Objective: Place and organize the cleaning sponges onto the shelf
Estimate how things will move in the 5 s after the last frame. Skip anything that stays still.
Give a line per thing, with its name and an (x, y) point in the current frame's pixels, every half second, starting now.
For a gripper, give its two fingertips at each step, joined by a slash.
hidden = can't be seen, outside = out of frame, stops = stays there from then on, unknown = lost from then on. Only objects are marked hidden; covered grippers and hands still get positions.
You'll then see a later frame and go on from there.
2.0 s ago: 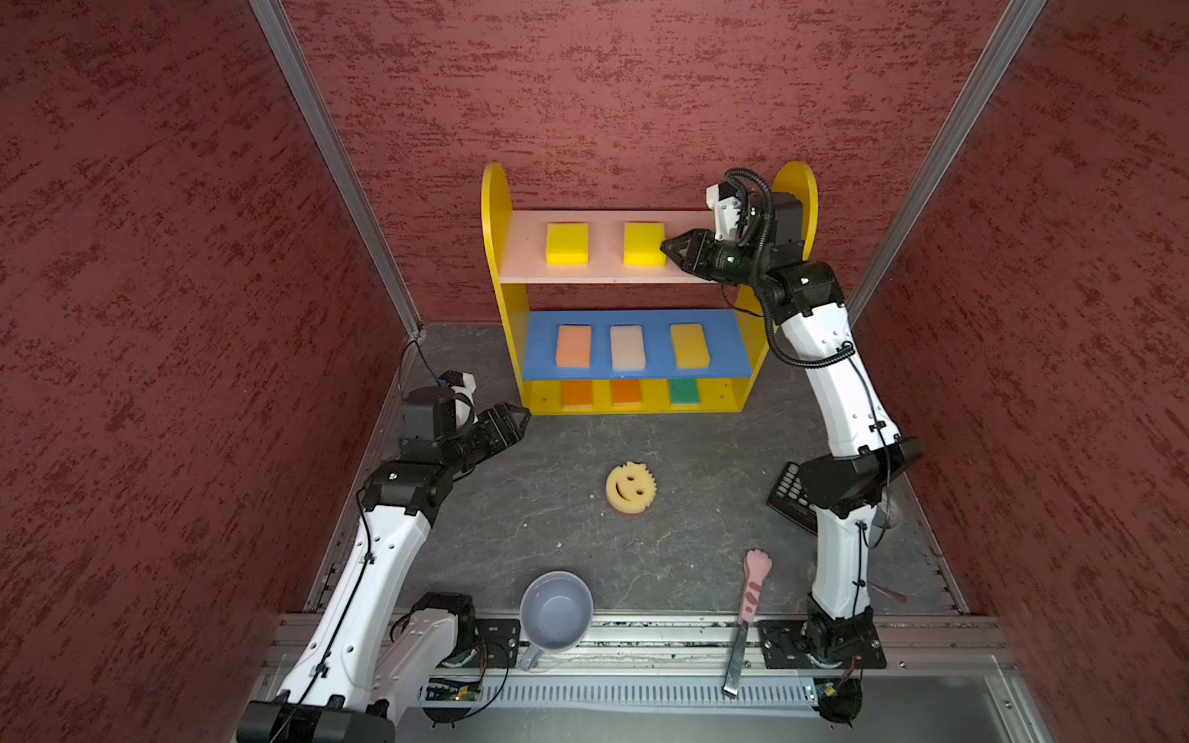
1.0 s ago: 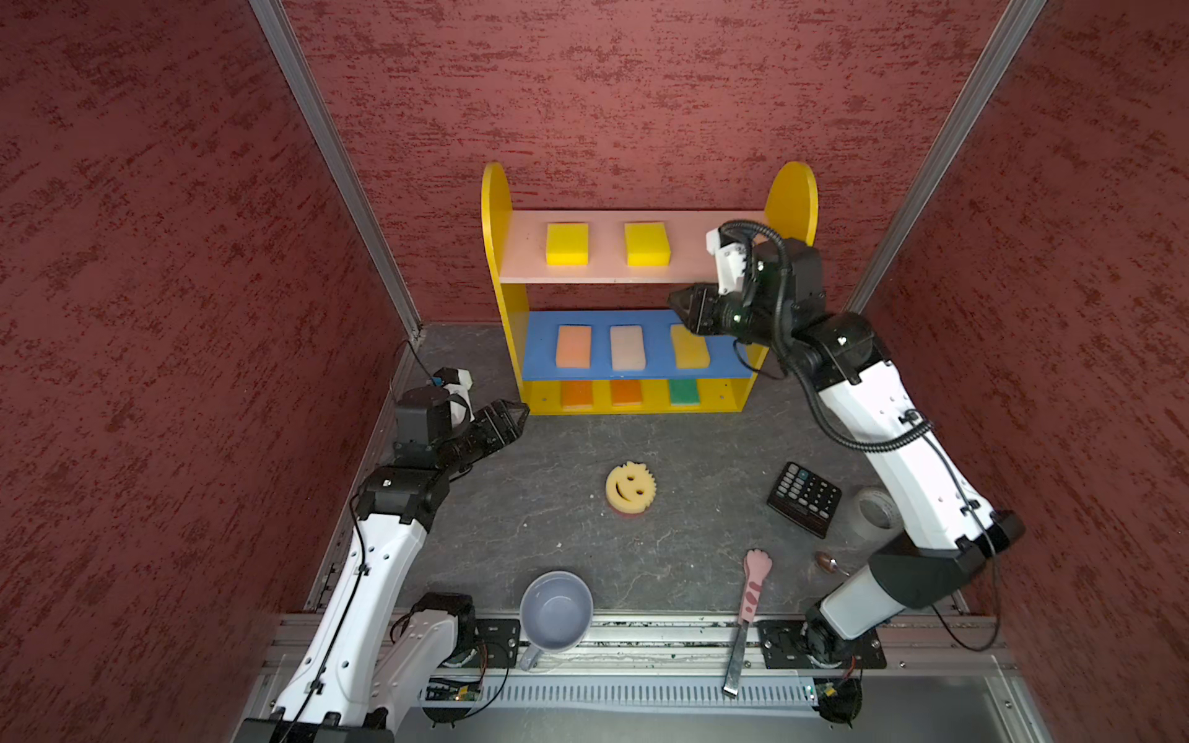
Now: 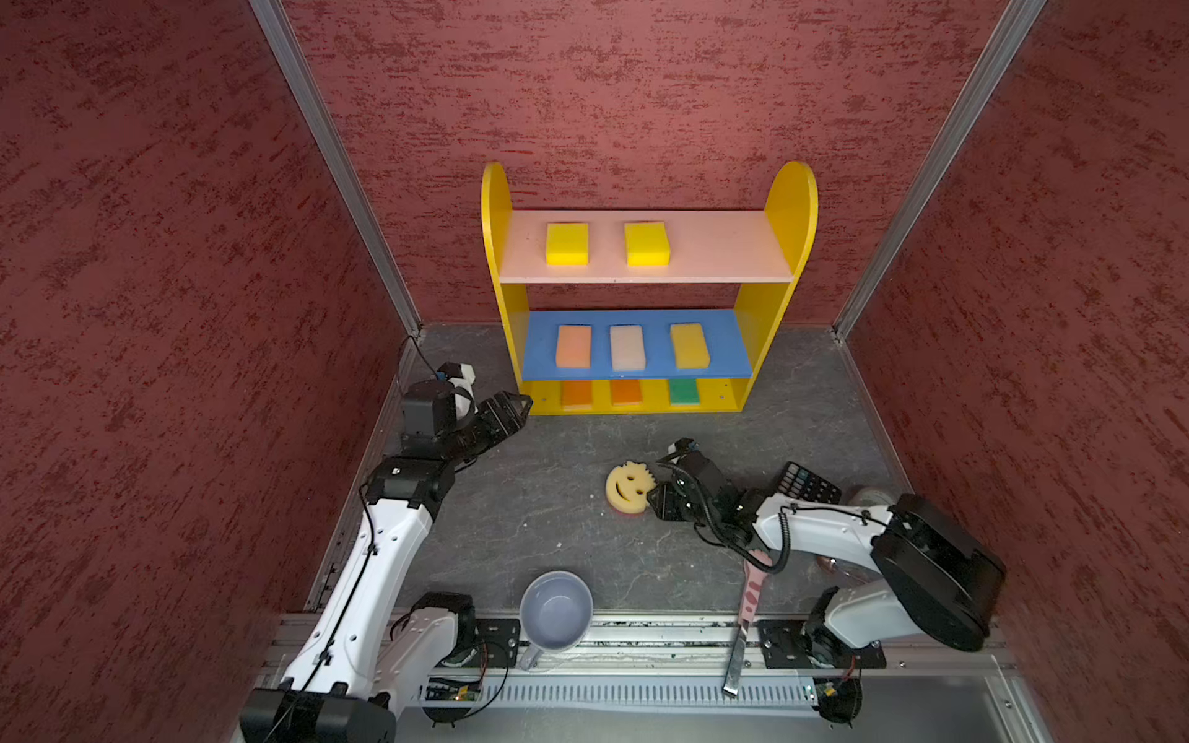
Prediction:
round yellow smiley sponge: (630, 489) (619, 461) (673, 349) (713, 262) (723, 231) (725, 232) (728, 236) stops
robot's right gripper: (647, 499)/(660, 500) (632, 474)/(632, 474) (683, 379)/(683, 379) (745, 266)/(745, 266) (750, 236)/(750, 236) (746, 247)/(746, 247) (750, 247)/(751, 248) (748, 249)/(754, 252) (749, 243)/(762, 249) (759, 237)/(759, 237) (726, 270)/(726, 270)

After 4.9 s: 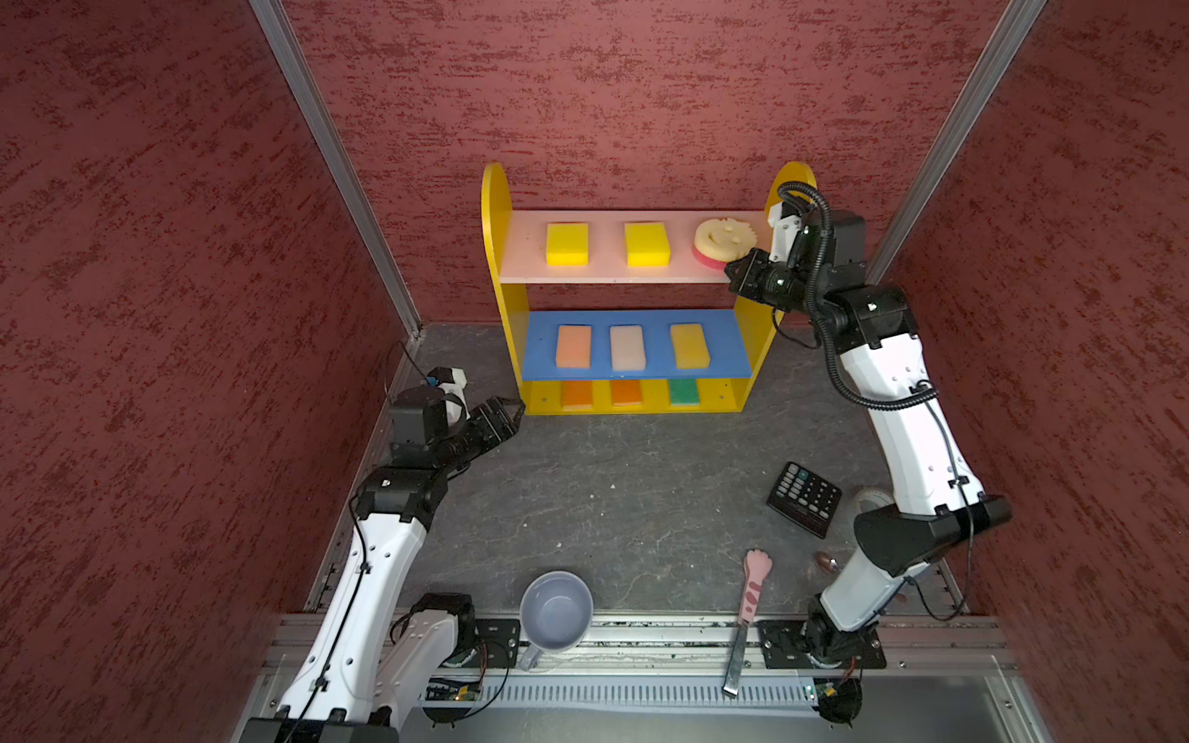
robot's left gripper: (496, 421)/(522, 404) (496, 421)/(523, 405) (496, 422)/(523, 405) (497, 422)/(523, 405) (496, 421)/(523, 404) (496, 422)/(523, 405) (496, 422)/(522, 405) (496, 422)/(522, 405) (496, 422)/(522, 405) (492, 415)/(519, 399) (467, 422)/(507, 403)
robot's right gripper: (728, 267)/(728, 267) (726, 265)/(726, 265) (746, 262)/(746, 262) (712, 253)/(712, 253) (690, 250)/(690, 250) (692, 251)/(692, 251) (705, 249)/(705, 249) (713, 249)/(713, 249) (729, 271)/(729, 271) (691, 374)/(702, 373) (725, 399)/(771, 401)

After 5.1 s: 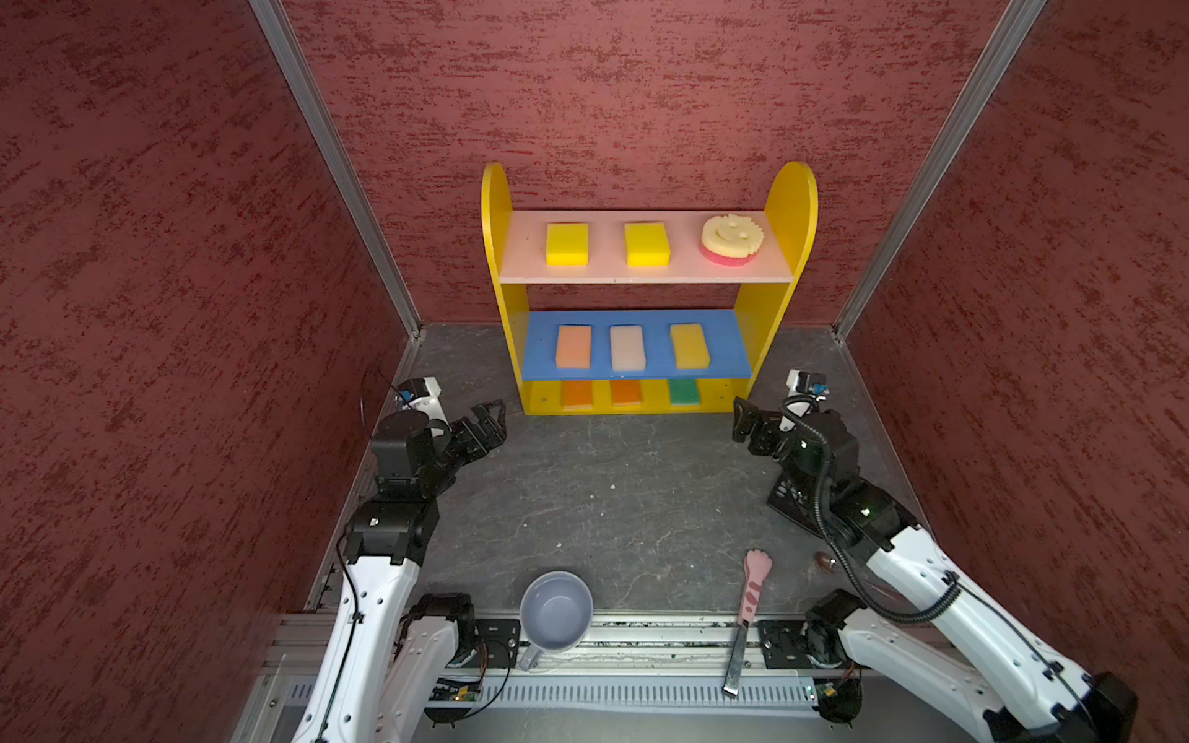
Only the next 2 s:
robot's left gripper: (462, 423)/(502, 404) (445, 437)/(489, 421) (451, 440)/(494, 430) (464, 417)/(506, 413) (461, 418)/(503, 413)
robot's right gripper: (735, 401)/(783, 405) (780, 424)/(831, 438) (802, 431)/(848, 451) (800, 409)/(844, 427) (786, 407)/(831, 418)

